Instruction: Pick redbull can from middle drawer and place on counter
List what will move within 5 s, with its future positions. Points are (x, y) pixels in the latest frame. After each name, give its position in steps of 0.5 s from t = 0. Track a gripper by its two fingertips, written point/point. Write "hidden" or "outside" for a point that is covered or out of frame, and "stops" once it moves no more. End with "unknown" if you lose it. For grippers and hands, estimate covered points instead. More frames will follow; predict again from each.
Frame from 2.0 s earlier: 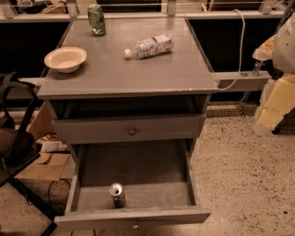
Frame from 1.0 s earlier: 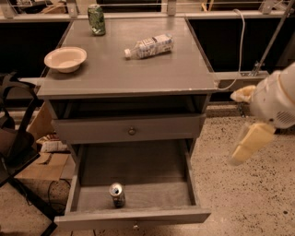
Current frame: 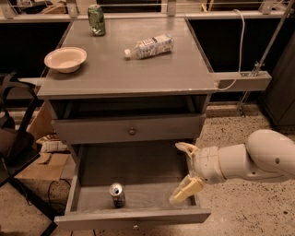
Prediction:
redbull can: (118, 195) (118, 195) (118, 195) (118, 195) (118, 195) (118, 195) (118, 195) (117, 194) (121, 190) (132, 179) (154, 154)
robot gripper: (171, 201)/(176, 145) (164, 200)/(170, 145) (147, 196)/(153, 147) (139, 202)/(146, 156) (130, 208)/(138, 164) (119, 211)/(130, 170) (110, 209)/(122, 174) (106, 198)/(112, 181) (111, 191)/(116, 177) (122, 179)/(128, 164) (143, 153)/(150, 137)

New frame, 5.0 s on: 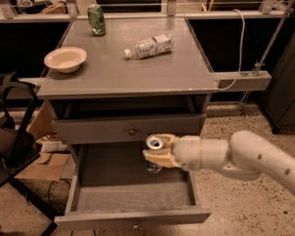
redbull can: (154, 154) (162, 121) (160, 85) (148, 61) (131, 47) (118, 45) (117, 51) (116, 53) (116, 54) stops
robot gripper: (143, 153)/(150, 137) (151, 117)/(159, 101) (149, 80)/(158, 65) (135, 54)/(146, 41) (118, 41)/(128, 29) (104, 38)/(115, 27) (104, 44)/(113, 34) (103, 48)/(113, 38) (103, 50)/(113, 40) (99, 55)/(118, 37) (93, 59)/(128, 30)

